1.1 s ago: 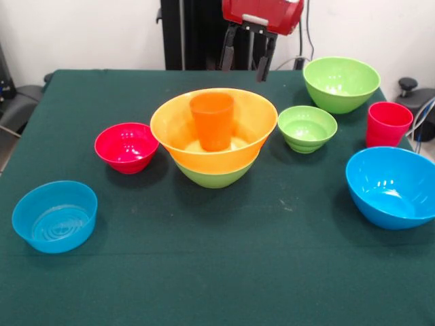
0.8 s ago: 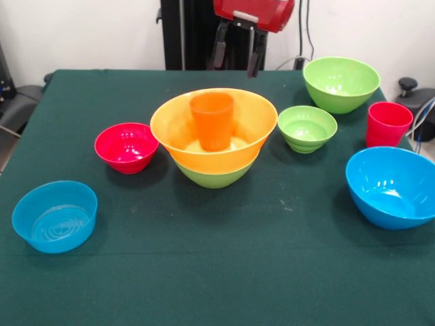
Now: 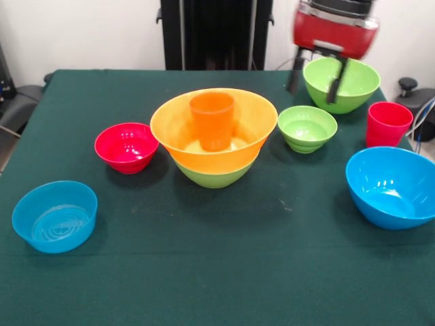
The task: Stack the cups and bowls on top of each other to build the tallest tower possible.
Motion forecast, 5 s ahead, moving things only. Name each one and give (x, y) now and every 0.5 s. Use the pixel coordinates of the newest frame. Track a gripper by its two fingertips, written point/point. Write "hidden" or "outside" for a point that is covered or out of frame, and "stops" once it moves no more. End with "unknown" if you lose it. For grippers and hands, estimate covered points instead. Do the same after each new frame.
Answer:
gripper: (321, 101)/(293, 93) (370, 132)/(341, 125) (349, 143)/(323, 134) (342, 143)/(318, 133) (350, 141)/(326, 132) (338, 134)/(316, 125) (327, 133)/(307, 123) (327, 141)/(306, 133) (323, 142)/(302, 133) (322, 136)/(302, 127) (326, 132)/(305, 123)

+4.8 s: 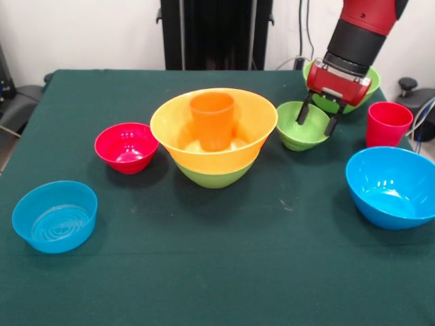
small green bowl: (303, 126) (304, 128) (305, 129) (305, 129) (305, 129) (305, 129) (303, 129) (294, 125) (290, 120) (303, 93) (315, 68)
gripper: (323, 134)/(302, 125) (328, 130)/(307, 121) (330, 130)/(309, 121) (334, 131)/(313, 123) (336, 134)/(315, 125) (335, 135)/(315, 126) (325, 135)/(306, 126) (314, 133)/(303, 127) (306, 127)/(306, 127) (319, 107)/(319, 107) (351, 44)/(351, 44)

